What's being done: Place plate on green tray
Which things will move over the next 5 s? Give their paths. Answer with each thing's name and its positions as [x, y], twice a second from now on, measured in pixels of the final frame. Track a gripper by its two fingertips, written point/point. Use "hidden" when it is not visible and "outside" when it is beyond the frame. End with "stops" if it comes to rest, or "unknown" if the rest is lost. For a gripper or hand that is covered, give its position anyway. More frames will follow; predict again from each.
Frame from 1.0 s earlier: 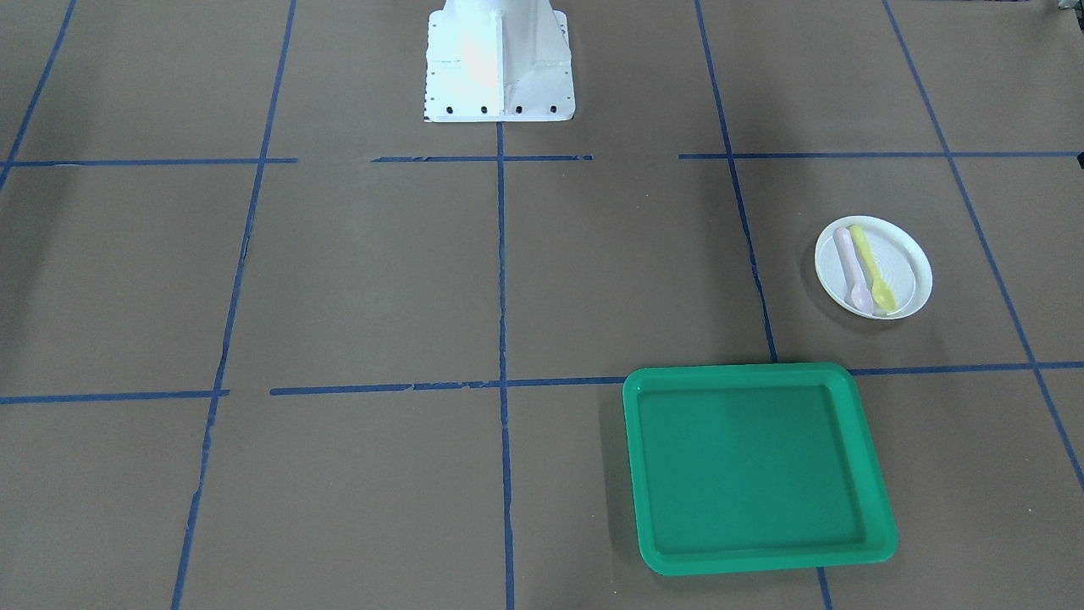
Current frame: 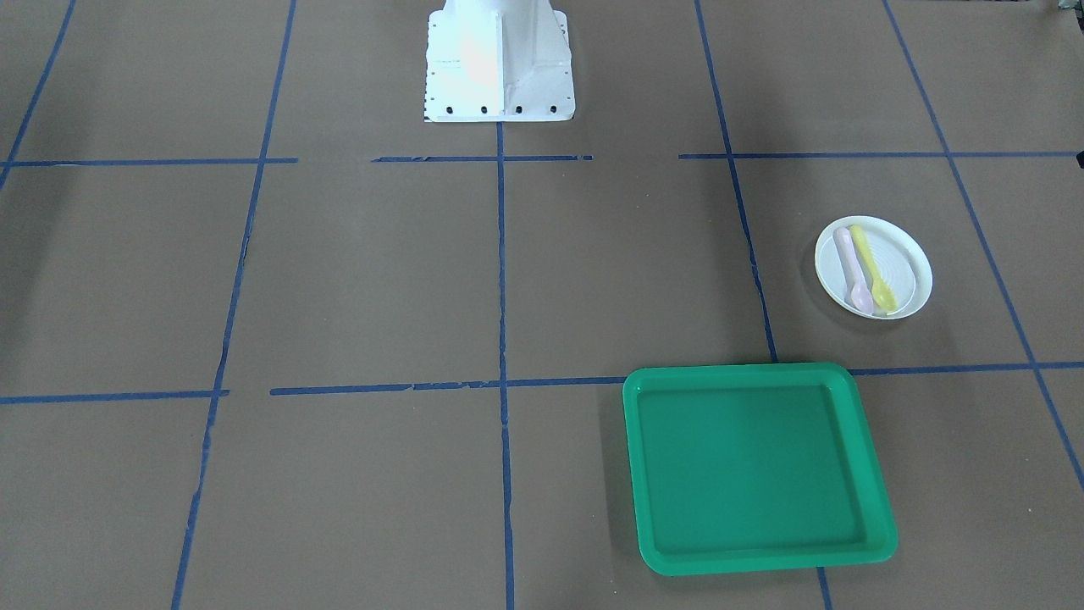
white plate: [872, 268] [872, 268] [872, 268] [872, 268] [872, 268] [866, 267] [848, 266] [830, 265] [808, 290] [783, 347] [780, 438]
yellow plastic spoon: [874, 271] [874, 271] [874, 271] [874, 271] [874, 271] [867, 271] [849, 270] [830, 270] [808, 295] [783, 352] [780, 441]
pink plastic spoon: [854, 271] [854, 271] [854, 271] [854, 271] [854, 271] [847, 271] [828, 271] [808, 271] [786, 297] [759, 356] [759, 451]
robot's left gripper: outside/[1081, 165] outside/[1075, 188] [1068, 215]/[1021, 223] [1003, 242]/[960, 251] [955, 253]/[910, 259] [934, 255]/[899, 259] [919, 258]/[903, 260] [899, 257]/[895, 258] [860, 258]/[858, 258] [834, 320]/[833, 320] [828, 406]/[827, 407]

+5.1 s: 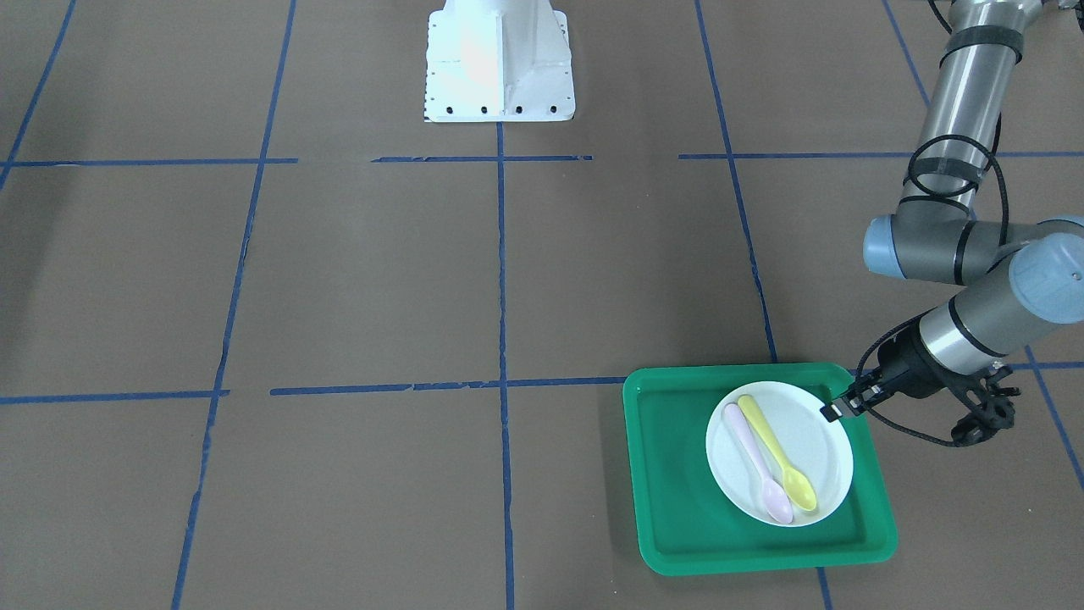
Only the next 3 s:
white plate: [779, 452] [771, 469] stops
yellow plastic spoon: [779, 456] [773, 471] stops
pink plastic spoon: [759, 466] [753, 481] stops
robot's left gripper: [827, 414]/[826, 414] [828, 426]/[811, 437] [882, 377]/[846, 393] [1029, 302]/[980, 305] outside outside outside

